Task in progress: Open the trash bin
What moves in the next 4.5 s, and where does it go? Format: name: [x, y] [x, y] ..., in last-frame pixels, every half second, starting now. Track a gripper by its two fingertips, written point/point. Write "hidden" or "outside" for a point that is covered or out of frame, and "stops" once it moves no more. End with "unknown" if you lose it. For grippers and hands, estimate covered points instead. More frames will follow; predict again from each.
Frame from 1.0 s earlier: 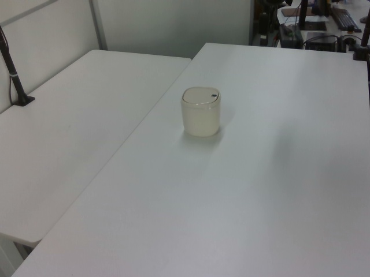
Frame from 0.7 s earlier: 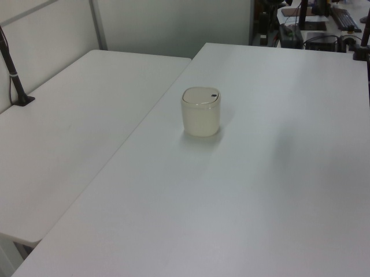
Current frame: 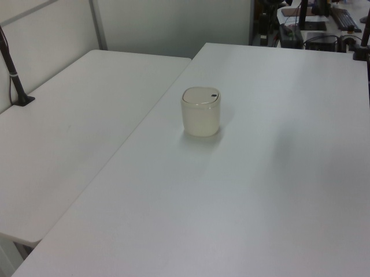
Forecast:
cream trash bin lid: [201, 95] [201, 95] [201, 95] [201, 95] [201, 95] [201, 96] [200, 95] [198, 92] [192, 84] [188, 80]
gripper: [269, 33]/[263, 45] [267, 41]/[265, 44] [263, 45]/[263, 45] [235, 64]/[234, 64] [211, 90]/[211, 90] [207, 96]/[207, 96] [207, 96]/[207, 97] [211, 82]/[211, 82] [245, 53]/[245, 53] [264, 45]/[263, 47]

